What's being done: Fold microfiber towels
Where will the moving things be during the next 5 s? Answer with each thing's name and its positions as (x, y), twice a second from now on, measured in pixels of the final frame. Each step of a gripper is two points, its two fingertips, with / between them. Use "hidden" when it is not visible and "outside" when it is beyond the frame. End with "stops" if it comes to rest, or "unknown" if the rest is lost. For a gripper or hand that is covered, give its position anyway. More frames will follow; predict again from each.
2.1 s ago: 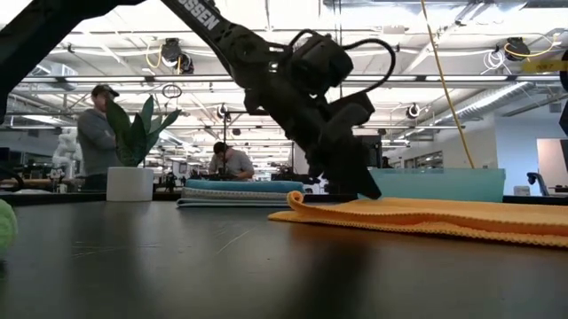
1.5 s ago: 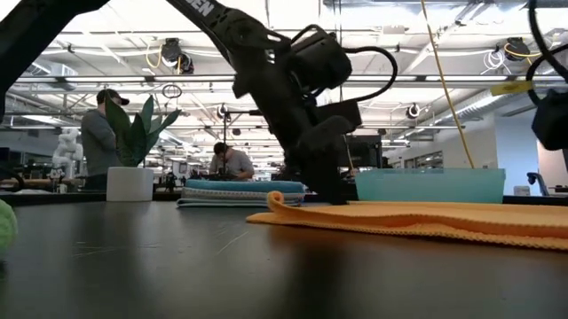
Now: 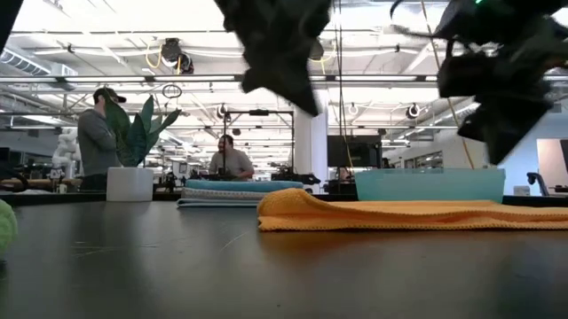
orange microfiber towel: (424, 215) (424, 215) (424, 215) (424, 215) (423, 216) (416, 218) (407, 218) (411, 216) stops
left gripper: (317, 116)/(314, 113) (315, 155)/(312, 152) (312, 194)/(309, 190) (306, 214)/(302, 210) (294, 221)/(291, 217) (307, 227)/(302, 223) (352, 203)/(347, 198) (332, 122)/(329, 118) (272, 143)/(273, 140) (241, 205)/(259, 198) (251, 217)/(278, 204)
right gripper: (495, 165)/(492, 162) outside outside outside outside outside outside (513, 166)/(507, 163) (470, 148)/(465, 143) (443, 142)/(437, 134) (429, 123)/(423, 115)

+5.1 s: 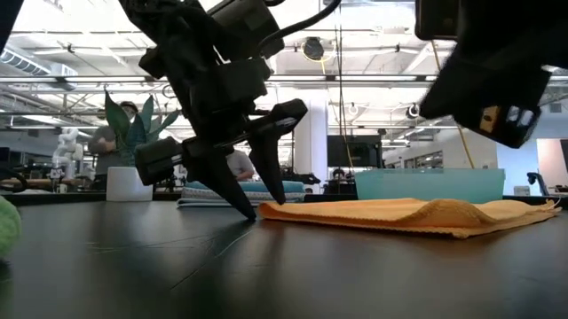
orange microfiber towel: (415, 216) (412, 216) (412, 216) (419, 219) (424, 220) (383, 159) (380, 132) (413, 182) (426, 209) (428, 216) (428, 216)
left gripper: (253, 220)/(282, 205) (255, 219)/(264, 212) (256, 219)/(263, 213) (256, 219)/(263, 213) (255, 220)/(261, 213) (187, 158)/(193, 150) (116, 58)/(125, 52) (264, 119)/(269, 112) (297, 177)/(303, 172) (302, 171)/(310, 159) (291, 187)/(299, 177)
right gripper: (426, 119)/(421, 112) (435, 166)/(426, 157) (432, 181)/(424, 171) (443, 229)/(426, 206) (446, 244)/(436, 227) (441, 81)/(436, 71) outside outside (566, 168)/(562, 161) (552, 189)/(548, 181) (539, 193)/(535, 185)

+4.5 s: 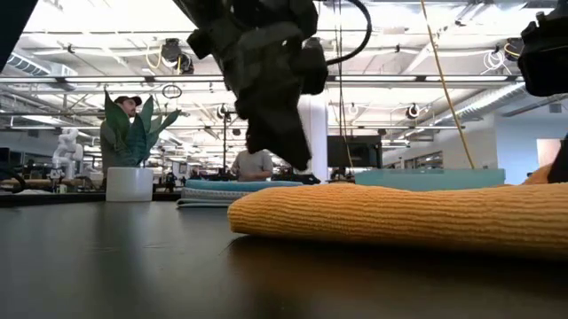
left gripper: (302, 171)/(310, 159) (291, 187)/(299, 177) (280, 203)/(288, 196) (276, 213)/(284, 207) (300, 195)/(306, 190) (324, 178)/(328, 173) (336, 178)/(340, 173) (329, 188)/(333, 184) (312, 202)/(317, 199) (299, 203)/(305, 200) (289, 204)/(295, 200)
right gripper: (552, 189)/(548, 181) (539, 193)/(535, 185) (527, 196)/(522, 190) (518, 199)/(512, 193) (523, 197)/(518, 192) (529, 196)/(524, 190) (511, 188)/(506, 181) (505, 186)/(500, 179) (525, 200)/(520, 195) (516, 201)/(511, 196) (506, 201)/(502, 197)

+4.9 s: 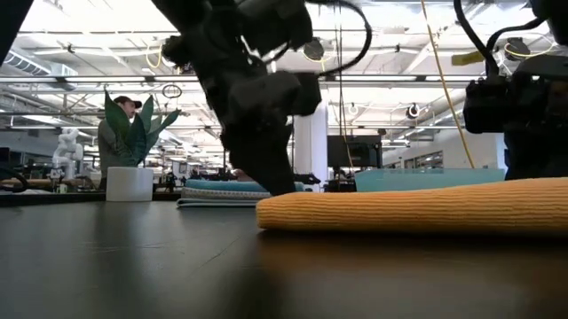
left gripper: (288, 204)/(295, 200) (292, 205)/(298, 201) (295, 206)/(301, 202) (331, 152)/(335, 147) (315, 189)/(319, 185) (317, 187)/(322, 184) (327, 164)/(331, 159) (311, 155)/(318, 148) (296, 145)/(305, 137) (261, 159)/(279, 142) (227, 174)/(252, 146)
right gripper: (509, 201)/(504, 197) (498, 202)/(494, 197) (488, 202)/(483, 197) (462, 135)/(457, 129) (522, 187)/(515, 182) (532, 189)/(526, 184) (509, 164)/(504, 158) (487, 164)/(481, 158) (465, 164)/(459, 159) outside outside

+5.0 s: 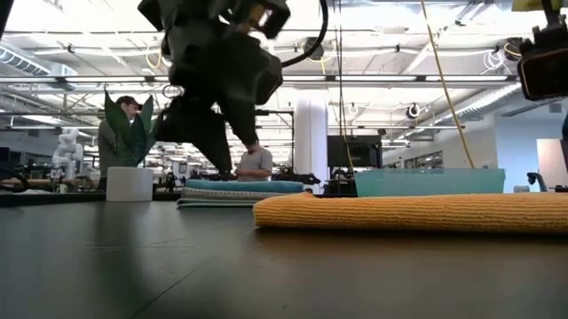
orange microfiber towel: (421, 212) (420, 213) (419, 214) (419, 214) (418, 213) (416, 213) (414, 210) (417, 205) (386, 177) (305, 142) (259, 151)
left gripper: (227, 174)/(252, 146) (247, 201)/(288, 178) (260, 217)/(308, 200) (267, 215)/(308, 203) (269, 214)/(310, 203) (269, 212)/(308, 202) (276, 211)/(304, 202) (292, 195)/(306, 187) (293, 147)/(301, 141) (256, 114)/(263, 110) (224, 132)/(229, 129)
right gripper: outside outside (516, 155)/(563, 198) (489, 177)/(545, 206) (490, 184)/(539, 208) (466, 185)/(513, 208) (450, 191)/(482, 208) (442, 197)/(459, 206) (408, 168)/(420, 173) (334, 124)/(341, 126) (289, 137)/(296, 139)

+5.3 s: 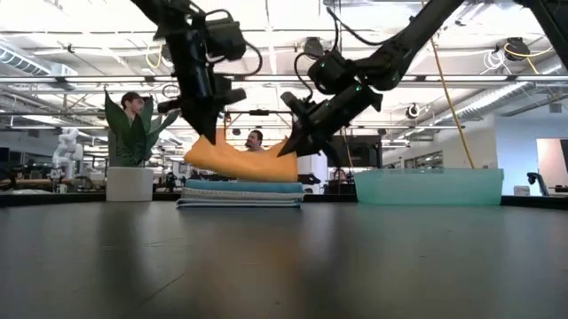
orange microfiber towel: (244, 161) (243, 170) (242, 176) stops
left gripper: (211, 145)/(216, 143) (203, 156)/(211, 154) (198, 161)/(208, 160) (201, 157)/(209, 156) (203, 173)/(207, 172) (206, 172)/(210, 171) (209, 172)/(212, 171) outside outside outside outside
right gripper: (277, 156)/(285, 158) (275, 161)/(287, 164) (274, 158)/(289, 165) (278, 150)/(288, 159) (279, 172)/(283, 172) (282, 169)/(286, 171) (284, 167)/(288, 169) (324, 140)/(327, 140) (364, 113)/(367, 112) (400, 90)/(404, 88) (422, 86)/(426, 83)

